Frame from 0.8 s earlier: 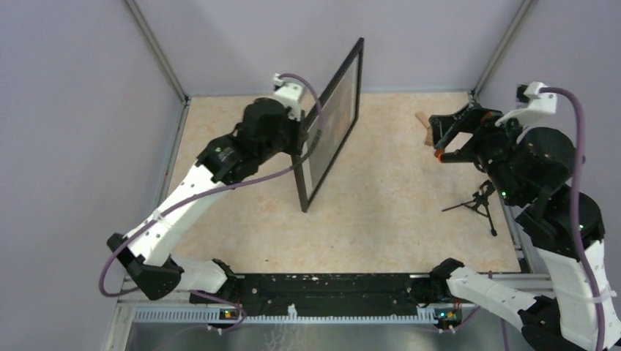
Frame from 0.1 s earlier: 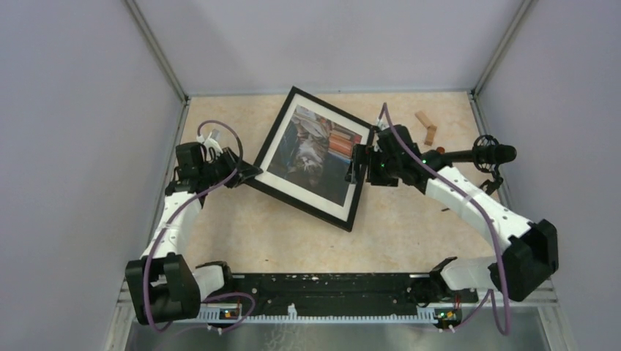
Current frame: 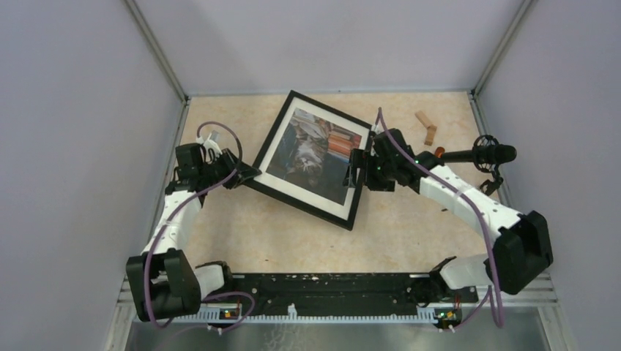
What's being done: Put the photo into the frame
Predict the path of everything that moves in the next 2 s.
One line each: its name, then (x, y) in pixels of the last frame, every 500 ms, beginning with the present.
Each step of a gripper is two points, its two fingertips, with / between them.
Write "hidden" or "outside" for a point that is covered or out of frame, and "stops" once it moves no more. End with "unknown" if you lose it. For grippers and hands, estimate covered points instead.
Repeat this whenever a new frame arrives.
black picture frame with photo: (313, 158) (309, 161) (305, 164) (277, 152) (252, 143)
robot's left gripper: (257, 174)/(259, 172) (252, 185)/(256, 181) (226, 189)/(245, 176) (242, 146)/(267, 145) (227, 142)/(254, 141)
robot's right gripper: (344, 184)/(370, 187) (339, 194)/(360, 204) (335, 201)/(355, 209) (281, 199)/(300, 204) (219, 199)/(239, 200)

